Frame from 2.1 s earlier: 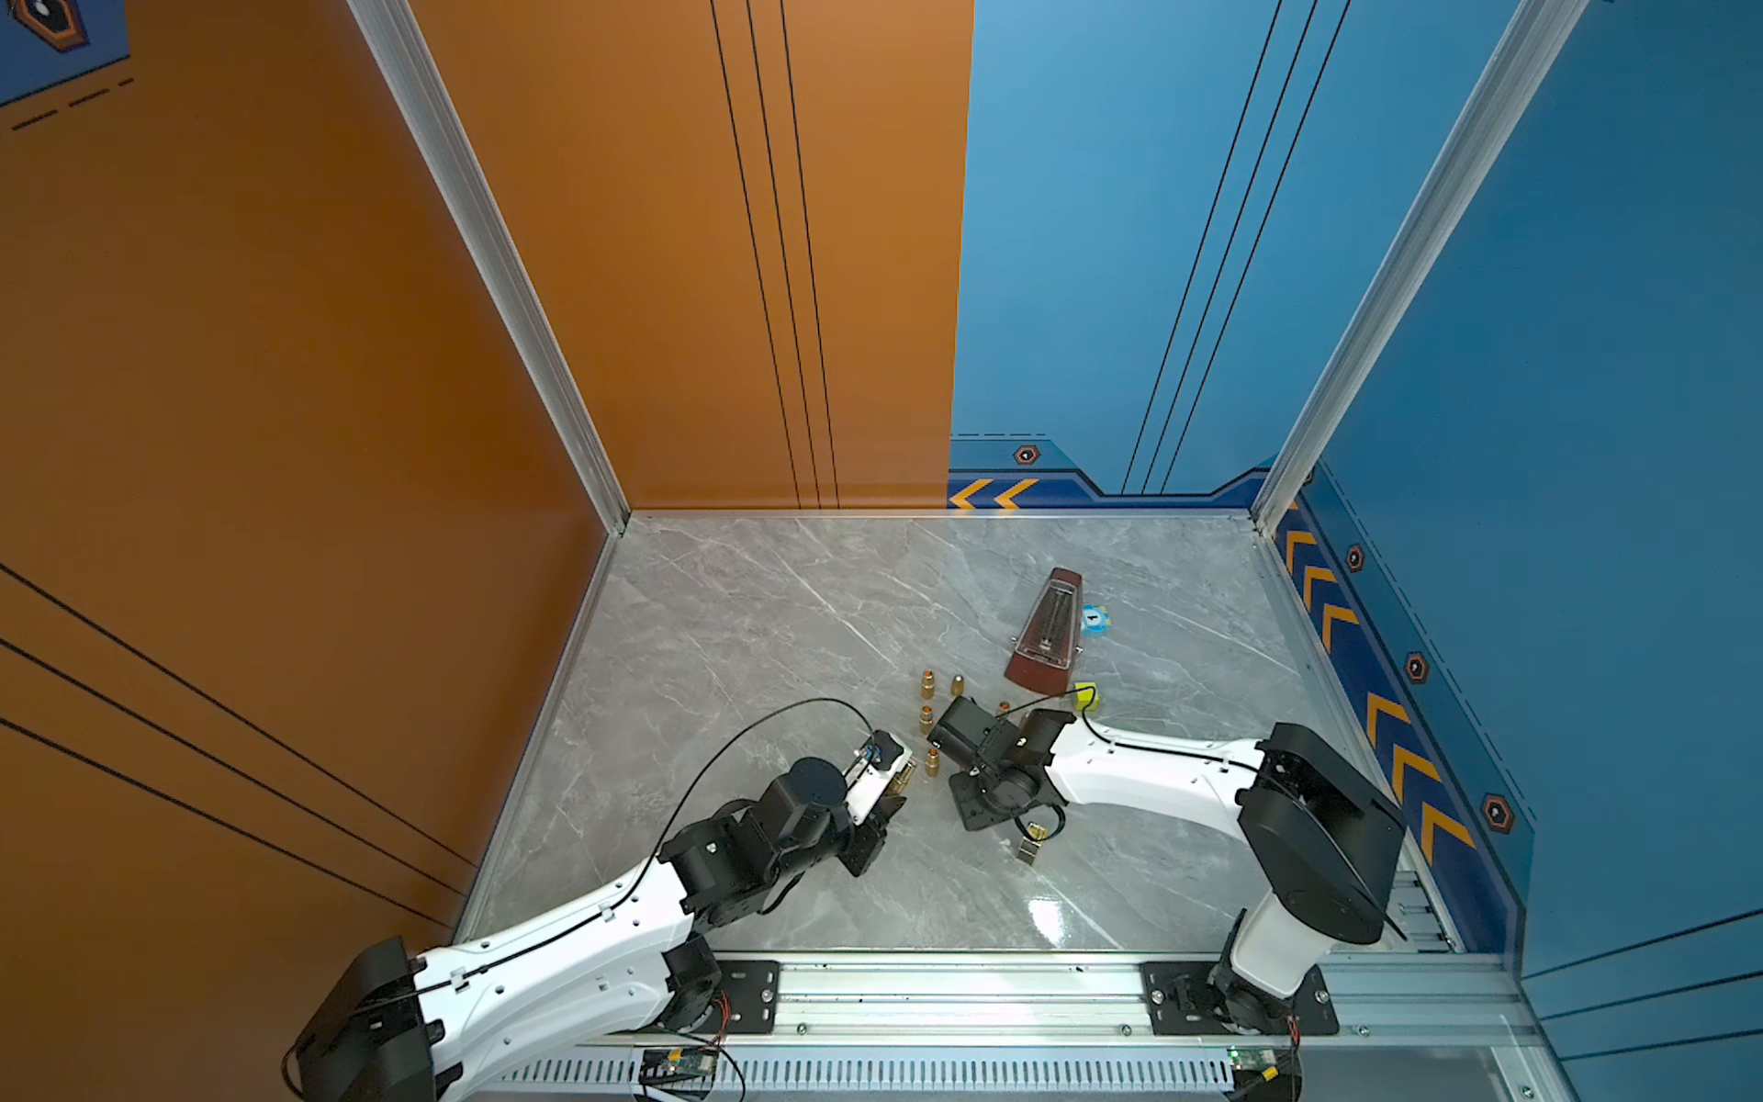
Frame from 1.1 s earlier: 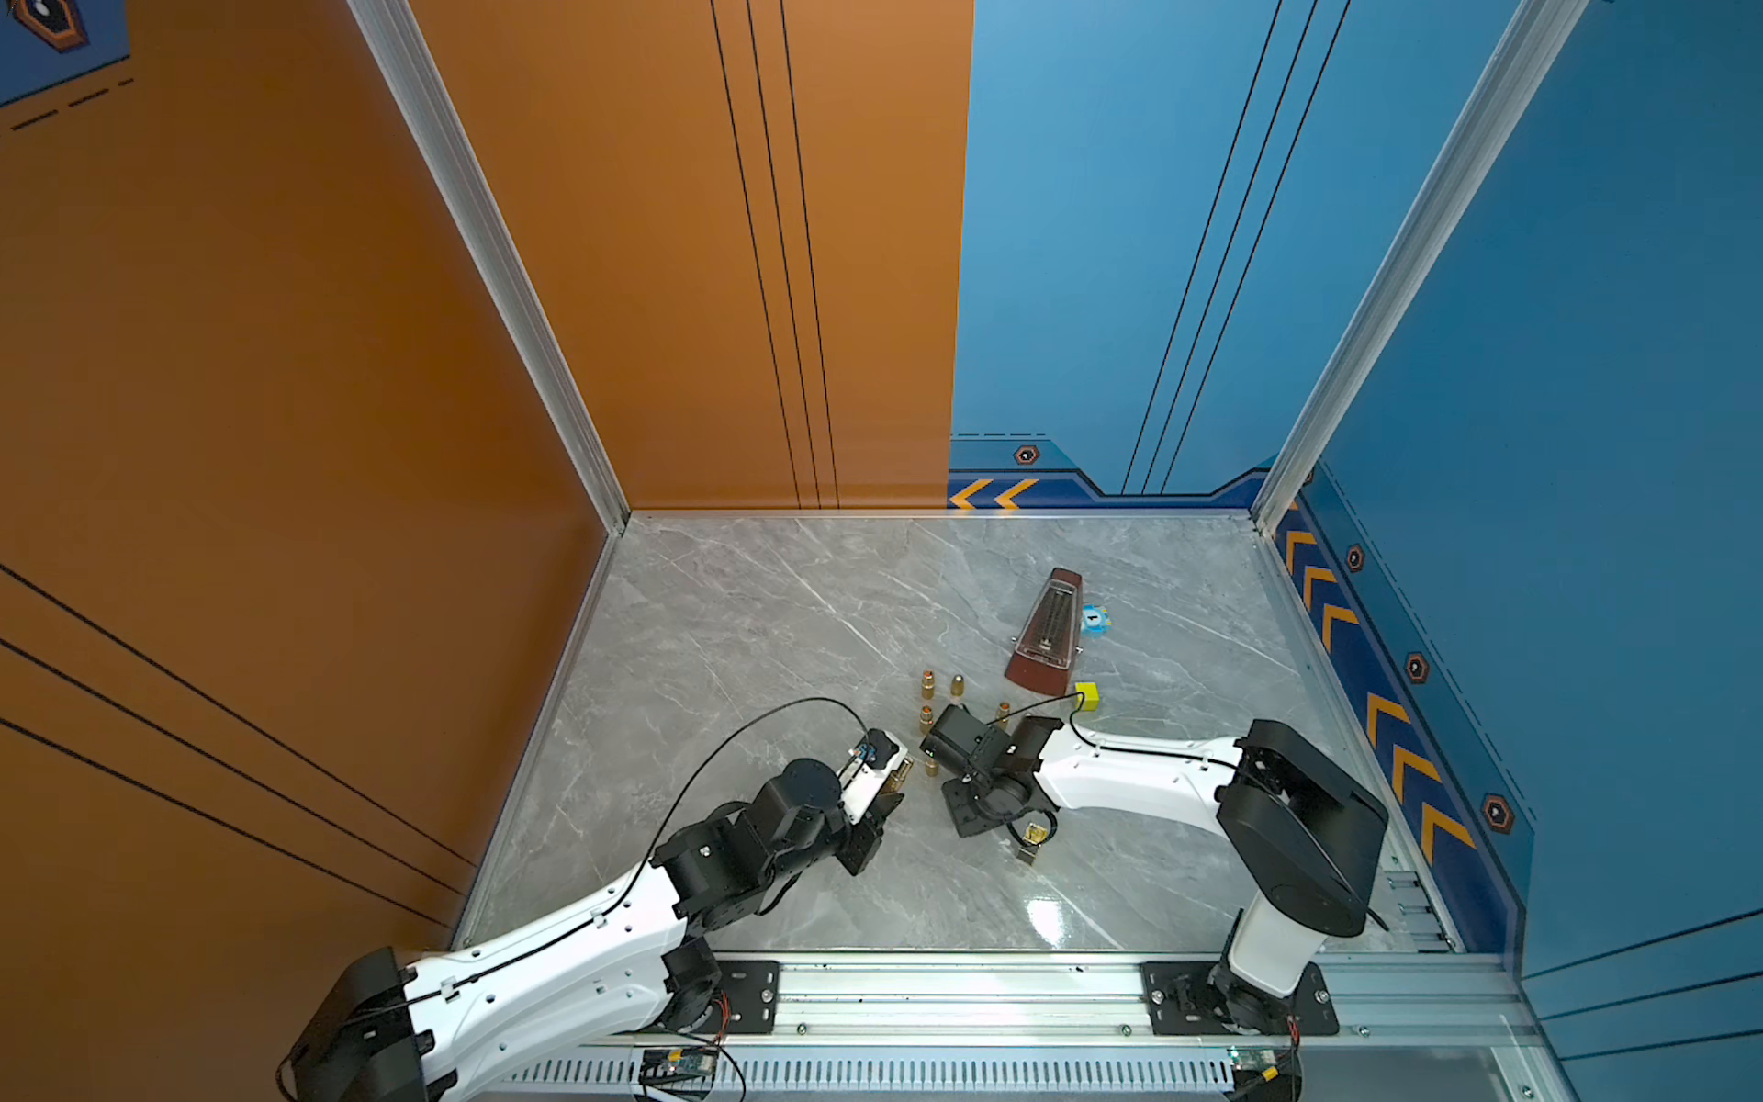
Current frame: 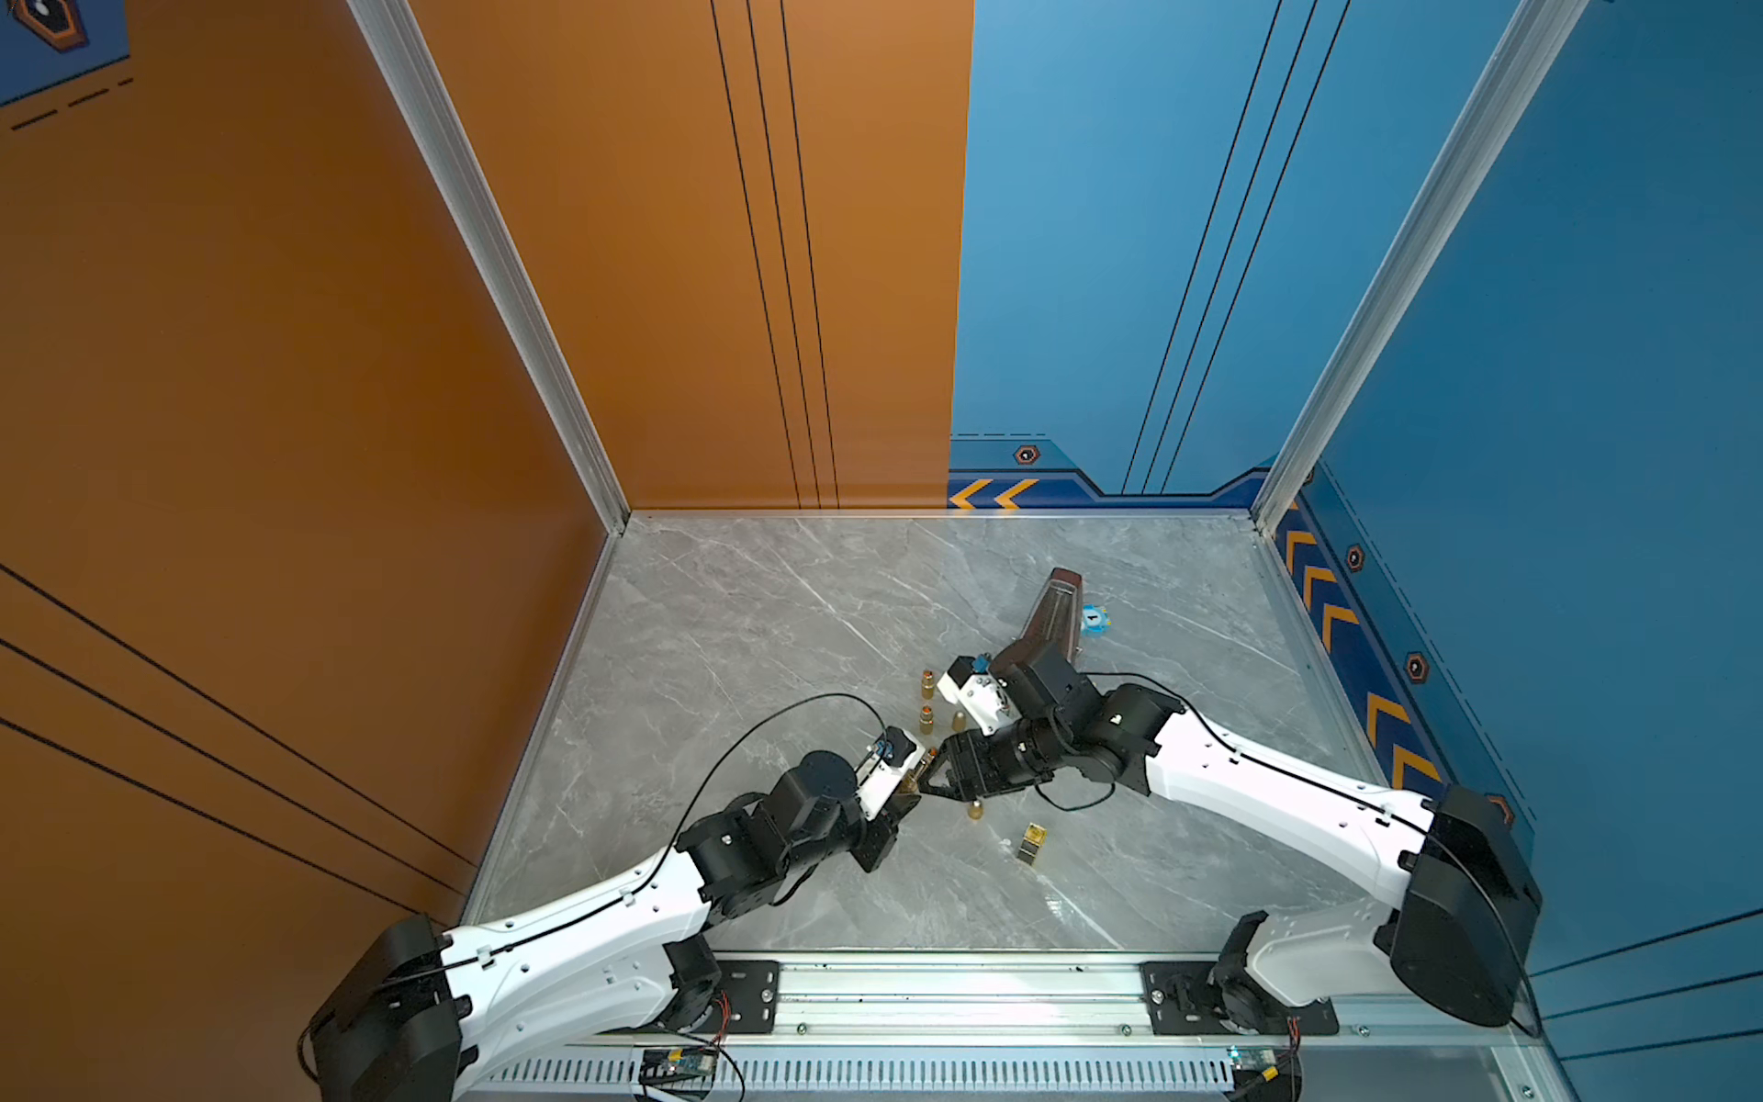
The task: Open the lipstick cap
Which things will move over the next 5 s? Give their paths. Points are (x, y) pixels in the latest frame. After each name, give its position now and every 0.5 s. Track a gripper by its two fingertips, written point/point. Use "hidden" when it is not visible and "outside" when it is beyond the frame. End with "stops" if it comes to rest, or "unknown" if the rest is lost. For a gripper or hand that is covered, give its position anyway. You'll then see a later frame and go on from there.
robot's left gripper: (908, 788)/(917, 799) (915, 787)/(924, 798) (916, 787)/(925, 799) (904, 777)/(927, 804) (860, 768)/(908, 809) (836, 761)/(896, 800) (832, 761)/(893, 799) (829, 762)/(890, 799) (829, 762)/(890, 799) (834, 761)/(894, 801) (878, 776)/(928, 833)
robot's right gripper: (921, 786)/(949, 782) (912, 781)/(931, 779) (910, 782)/(920, 781) (926, 776)/(937, 774) (942, 793)/(954, 788) (933, 801)/(945, 795) (932, 806)/(943, 801) (927, 806)/(940, 799) (925, 813)/(944, 803) (933, 795)/(964, 779) (1003, 787)/(1049, 782)

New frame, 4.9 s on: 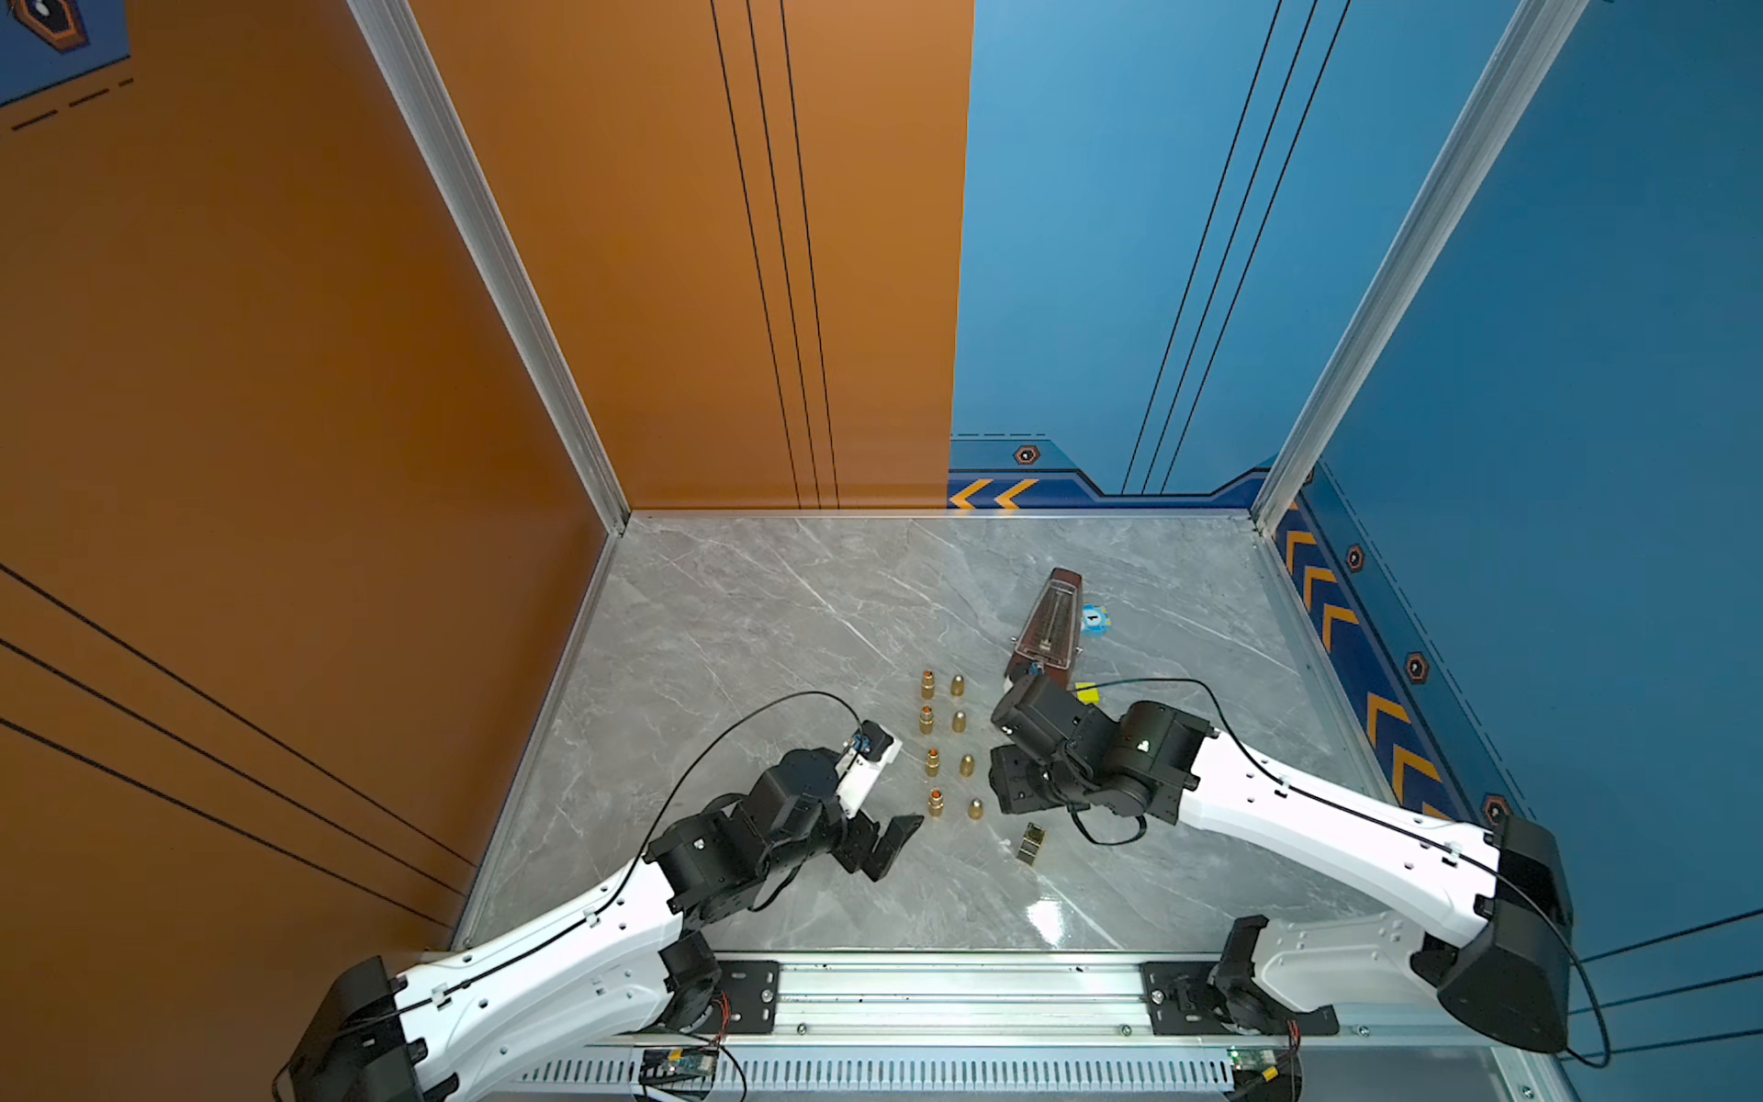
robot's left gripper: (867, 769)/(920, 821) (901, 787)/(945, 852) (909, 787)/(951, 853) (912, 787)/(955, 853) (914, 785)/(957, 851) (930, 794)/(970, 863) (976, 802)/(1010, 869) (1006, 806)/(1031, 860) (1021, 813)/(1035, 844) stops
robot's right gripper: (991, 780)/(1035, 773) (1010, 824)/(1062, 829) (1002, 827)/(1041, 832) (1013, 838)/(1042, 840) (1020, 840)/(1038, 840) (1027, 822)/(1045, 822) (1036, 809)/(1053, 810) (1027, 817)/(1042, 819) stops

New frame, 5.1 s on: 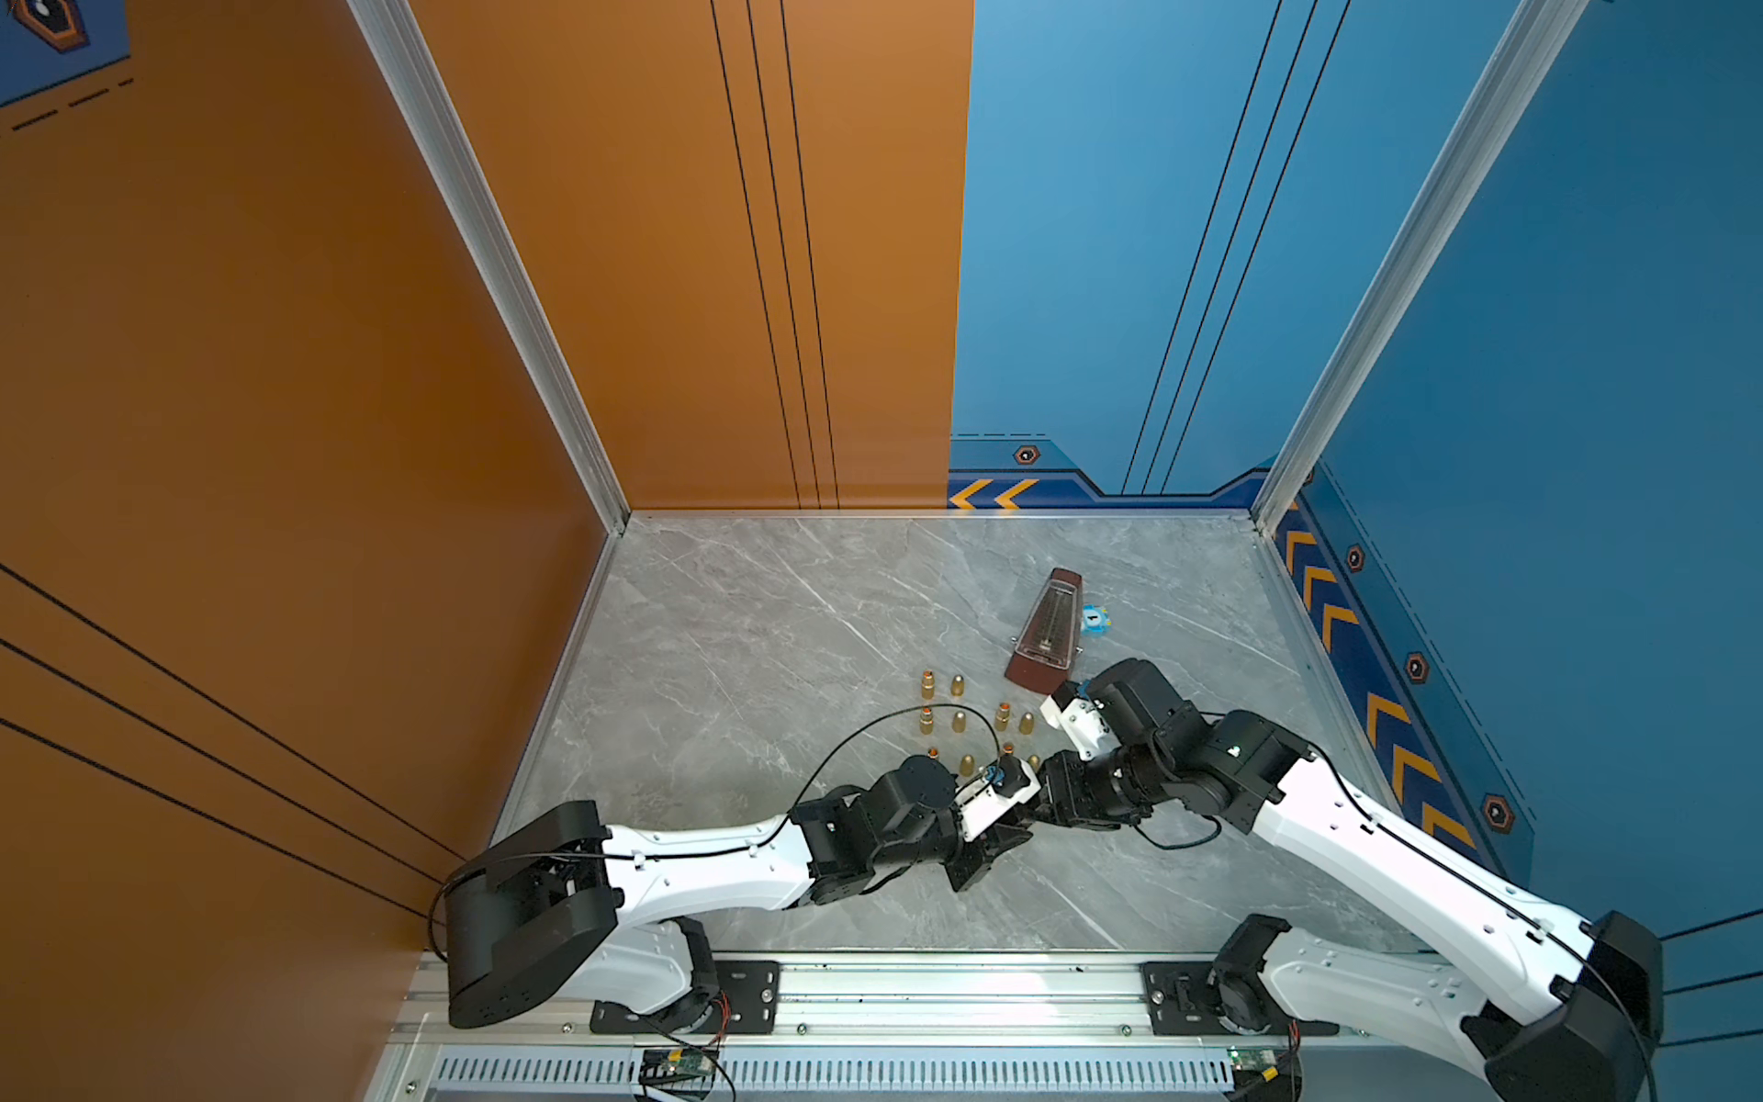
robot's left gripper: (1021, 818)/(1029, 836) (1021, 818)/(1029, 836) (1001, 826)/(1009, 843) (983, 817)/(992, 834) (974, 811)/(983, 828) (974, 811)/(983, 828) (1006, 816)/(1016, 833) (1047, 828)/(1056, 845) (1042, 838)/(1051, 854) stops
robot's right gripper: (1018, 810)/(1041, 813) (1020, 808)/(1034, 809) (1033, 794)/(1046, 795) (1068, 783)/(1082, 785) (1079, 812)/(1095, 814) (1071, 806)/(1088, 808) (1114, 774)/(1129, 780) (1142, 779)/(1157, 787) stops

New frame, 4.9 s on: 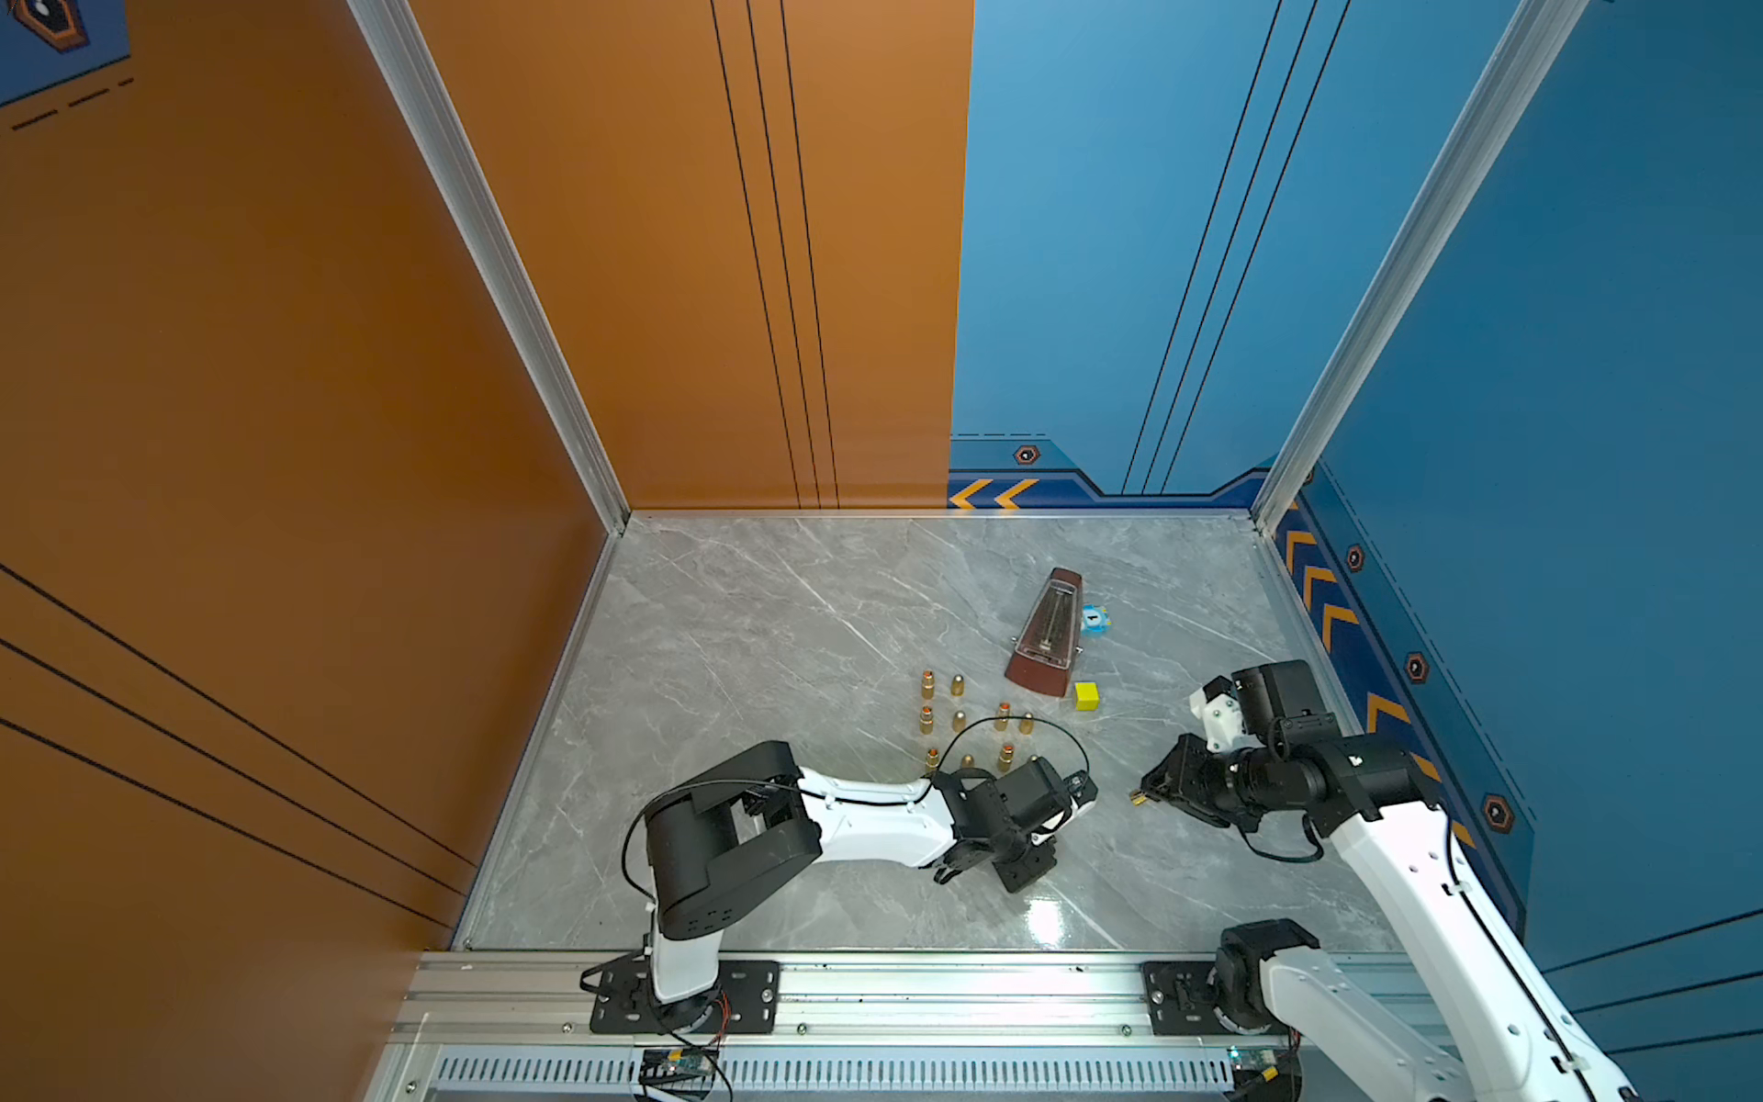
square gold lipstick body: (1140, 793) (1133, 792) (1111, 778) (1089, 751) (1083, 746) (1083, 743) (1083, 736) hidden hidden hidden hidden
robot's left gripper: (1035, 839)/(1045, 856) (1031, 835)/(1045, 860) (1029, 777)/(1053, 815) (1069, 740)/(1093, 789) (1091, 734)/(1109, 774) (1100, 727)/(1112, 756) (1104, 733)/(1111, 750) (1011, 698)/(1023, 710) (876, 720)/(893, 725) (845, 780)/(861, 785) (846, 784)/(862, 792)
robot's right gripper: (1144, 785)/(1159, 793) (1142, 785)/(1157, 792) (1113, 771)/(1124, 781) (1098, 743)/(1104, 755) (1094, 739)/(1098, 751) (1092, 736)/(1096, 749) (1093, 733)/(1097, 747) (1099, 716)/(1118, 751) (1085, 743)/(1128, 778) (1065, 775)/(1121, 802) (1060, 798)/(1123, 820)

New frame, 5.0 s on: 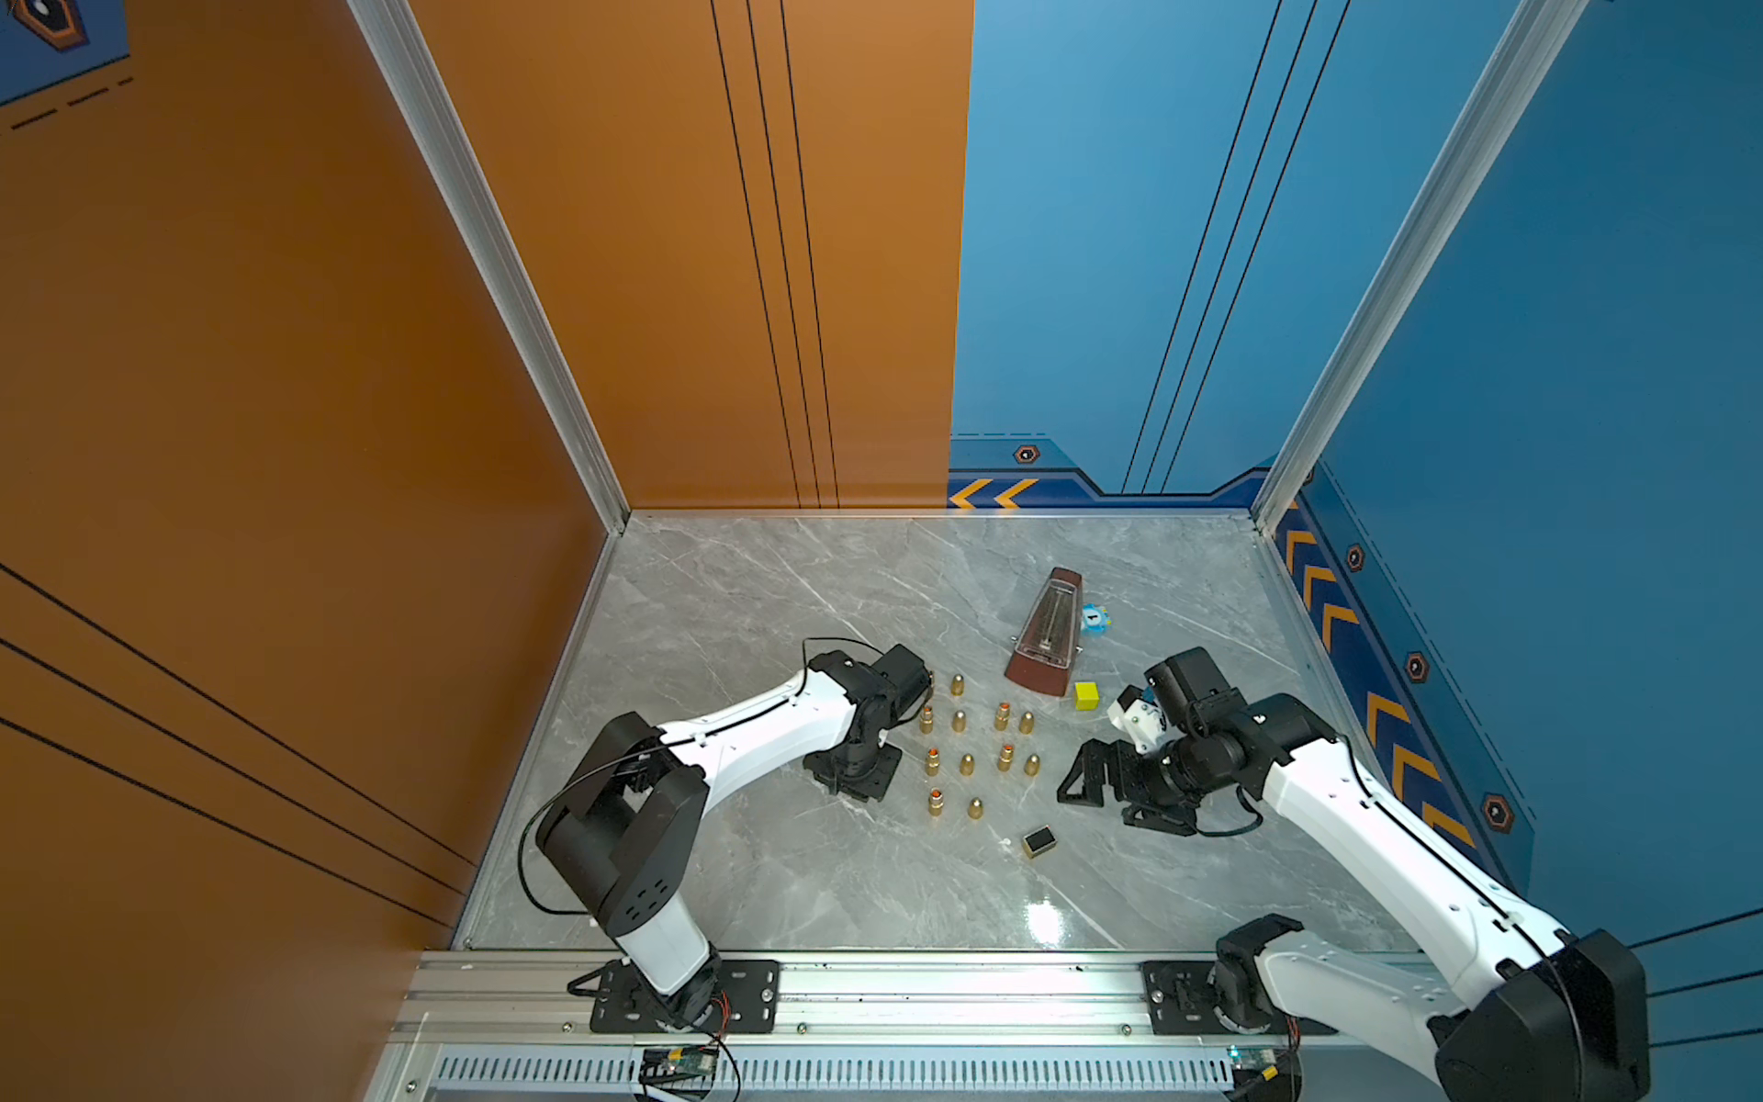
square black lipstick cap: (1039, 840) (1039, 840) (1039, 840) hidden hidden hidden hidden hidden hidden hidden (1052, 799)
robot's left gripper: (846, 784)/(862, 792) (850, 790)/(865, 798) (852, 769)/(883, 788) (949, 771)/(976, 808) (1028, 818)/(1044, 850) (1031, 831)/(1046, 859) (1026, 841)/(1039, 865) (1028, 841)/(1037, 858) (1026, 817)/(1036, 833) (1021, 786)/(1031, 802) (1032, 805)/(1040, 823)
robot's right gripper: (1060, 798)/(1123, 820) (1058, 805)/(1122, 824) (1059, 805)/(1124, 823) (1084, 796)/(1151, 820) (1116, 807)/(1181, 842) (1119, 806)/(1182, 843) (1125, 803)/(1185, 840) (1127, 804)/(1186, 841) (1124, 804)/(1175, 835) (1066, 798)/(1095, 813) (1039, 798)/(1059, 805)

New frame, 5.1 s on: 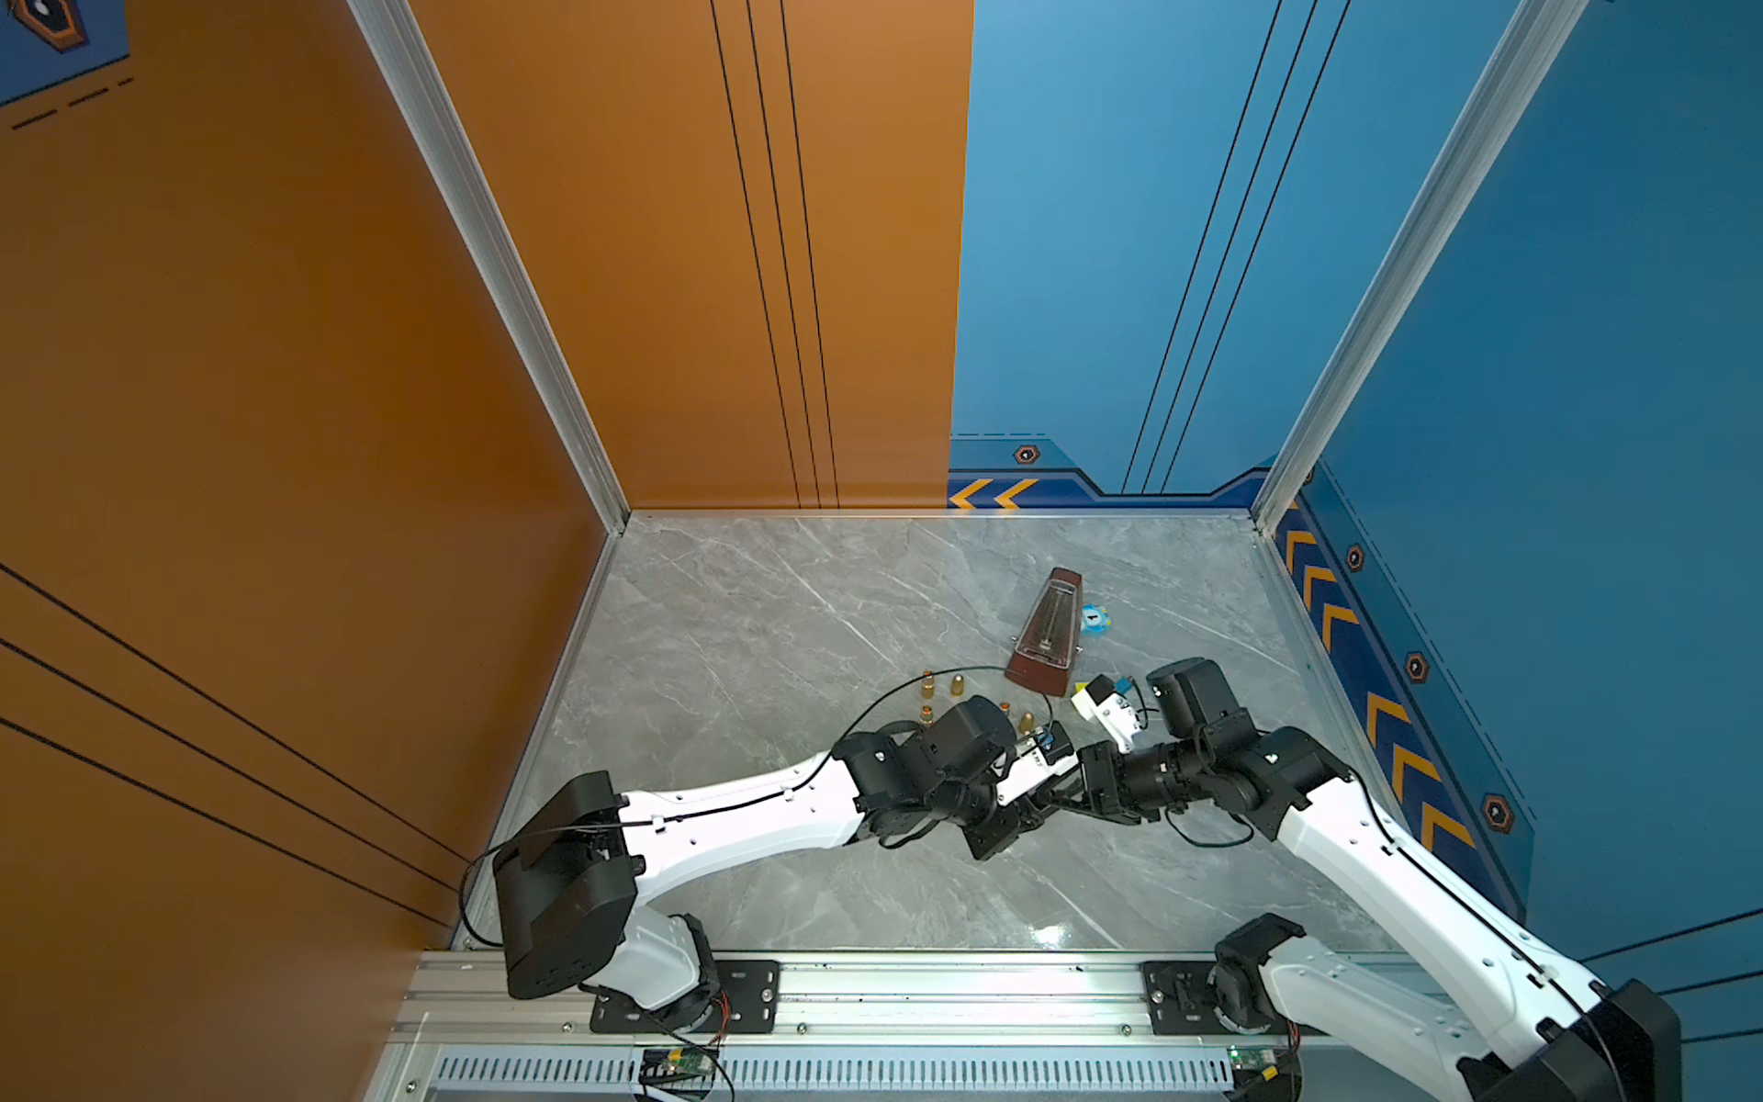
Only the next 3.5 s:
robot's left gripper: (1031, 807)/(1040, 824) (1032, 801)/(1041, 818) (954, 745)/(988, 784) (865, 713)/(929, 745) (848, 709)/(914, 735) (733, 673)/(807, 668) (657, 700)/(727, 690) (692, 674)/(759, 672)
robot's right gripper: (1038, 796)/(1056, 803) (1035, 795)/(1045, 799) (1058, 793)/(1074, 795) (1031, 813)/(1047, 809) (1020, 813)/(1047, 807) (1091, 712)/(1165, 724) (1192, 678)/(1263, 699) (1154, 666)/(1223, 677)

